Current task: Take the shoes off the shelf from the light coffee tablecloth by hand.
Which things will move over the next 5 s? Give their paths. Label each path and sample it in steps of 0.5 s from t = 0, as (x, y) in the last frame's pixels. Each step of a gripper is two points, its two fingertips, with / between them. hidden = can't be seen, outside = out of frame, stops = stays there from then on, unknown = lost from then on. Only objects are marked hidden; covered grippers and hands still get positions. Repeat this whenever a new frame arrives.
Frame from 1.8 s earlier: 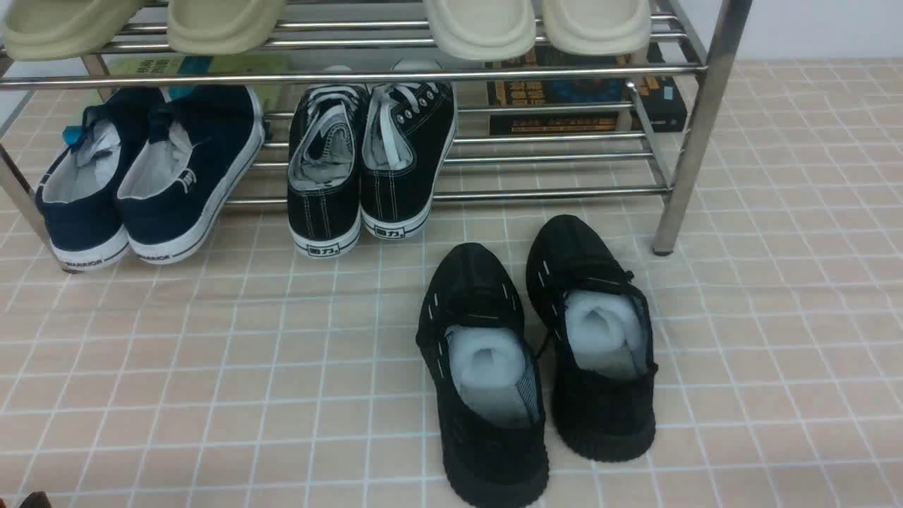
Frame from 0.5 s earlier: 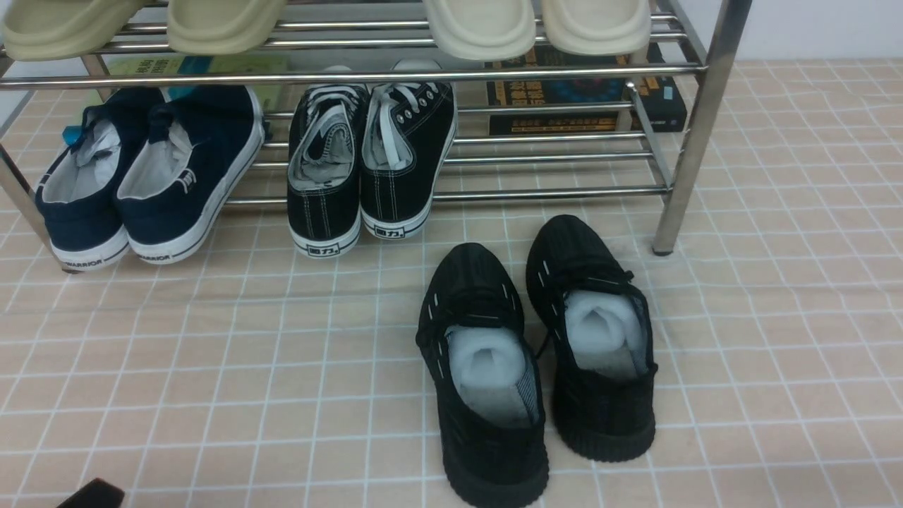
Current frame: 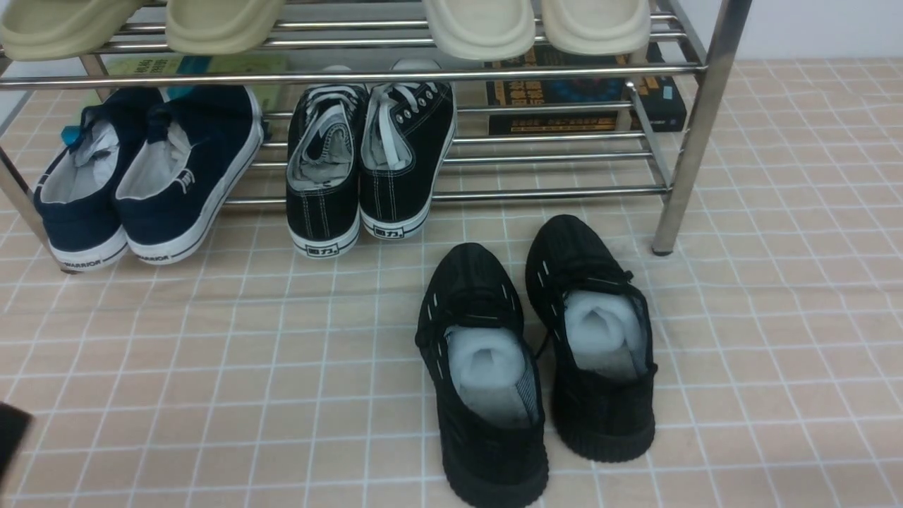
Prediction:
navy slip-on shoe: (99, 179) (99, 179) (99, 179) (99, 179) (87, 182) (58, 188) (39, 212) (56, 303) (70, 377) stops
robot's left gripper: outside outside (35, 258)/(37, 257) (23, 198)/(46, 187) (39, 215)/(76, 194) (37, 228)/(42, 226) outside outside outside/(1, 422) outside (126, 184)/(130, 183)

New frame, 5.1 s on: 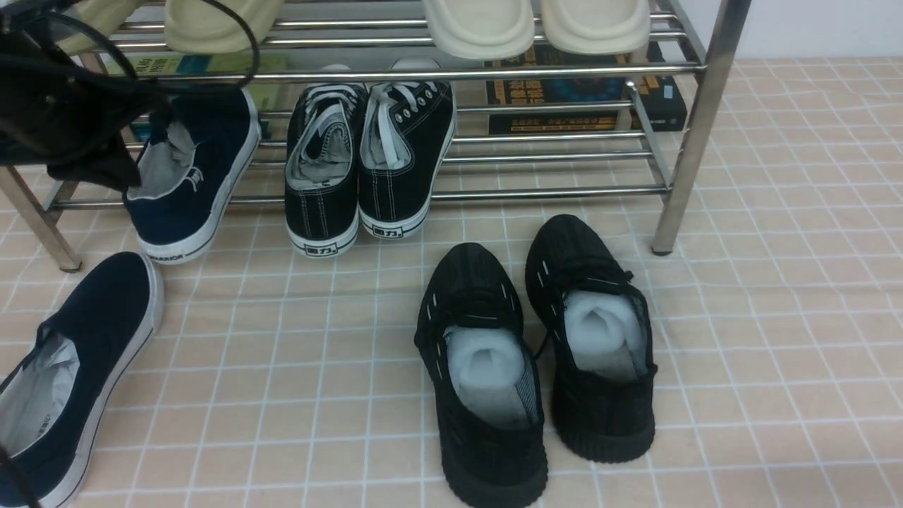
navy slip-on shoe: (193, 171) (193, 171) (184, 194) (145, 253) (163, 325) (176, 346) (183, 357) stops
robot's left gripper: (122, 176)/(132, 172) (124, 210)/(159, 196) (128, 226)/(132, 225) (47, 275)/(51, 273) (96, 388)/(101, 385) (108, 387)/(114, 383) (83, 381)/(123, 361) outside outside outside outside

